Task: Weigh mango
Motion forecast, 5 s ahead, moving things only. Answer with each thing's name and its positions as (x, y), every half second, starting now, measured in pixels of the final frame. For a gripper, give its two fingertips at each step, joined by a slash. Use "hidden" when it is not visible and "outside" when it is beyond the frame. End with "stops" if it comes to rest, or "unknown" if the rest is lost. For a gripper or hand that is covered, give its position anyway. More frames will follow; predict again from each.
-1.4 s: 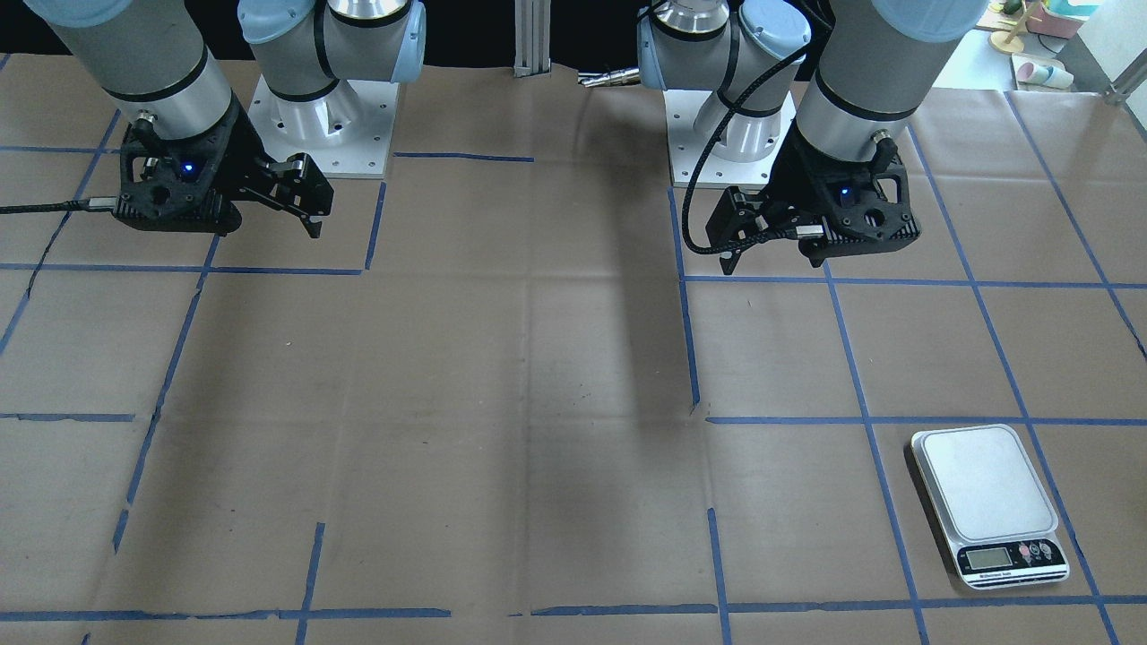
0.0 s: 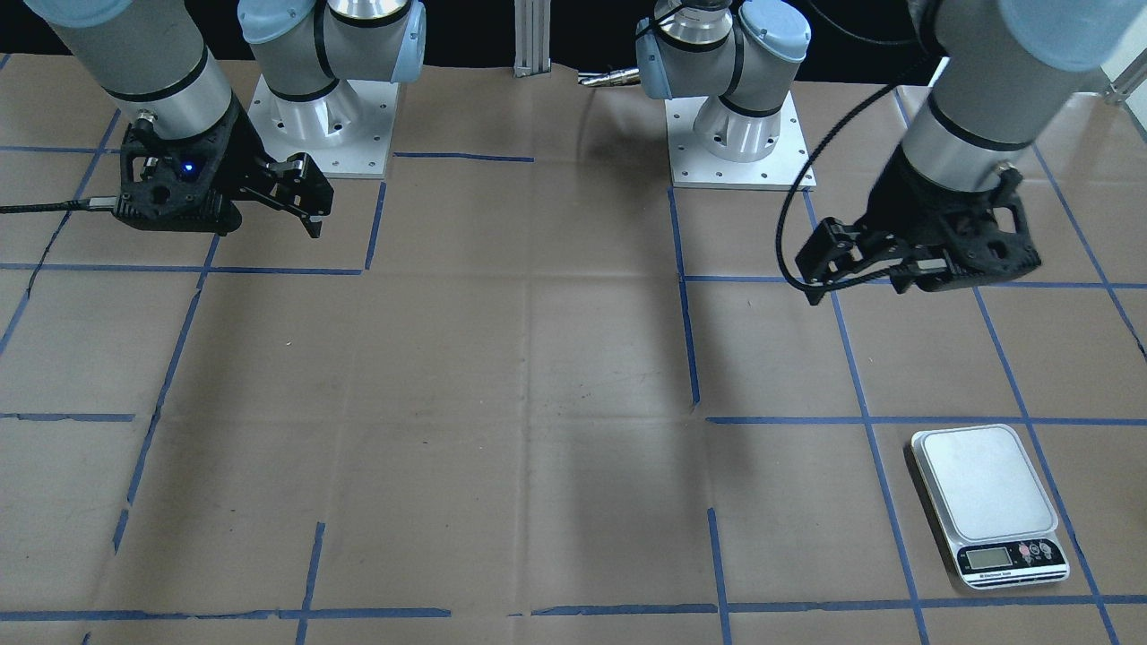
robot's left gripper: (892, 289)/(814, 298) (1103, 341)/(1030, 354) outside outside outside outside outside outside (1080, 470)/(1044, 478) (977, 469)/(942, 477) (992, 462)/(957, 471)

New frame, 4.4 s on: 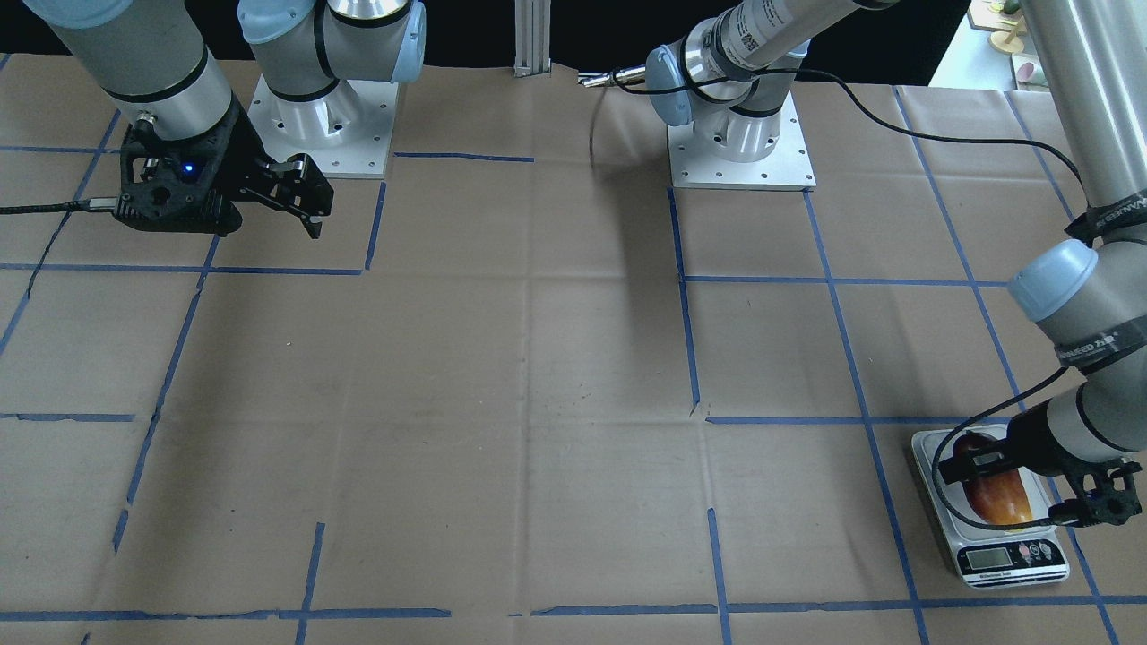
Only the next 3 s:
robot's left gripper: (983, 469)/(948, 478) (990, 462)/(955, 472) (1027, 453)/(974, 468) (1050, 392)/(986, 412) (917, 290)/(843, 307) (824, 263)/(746, 277) (813, 263)/(735, 277)

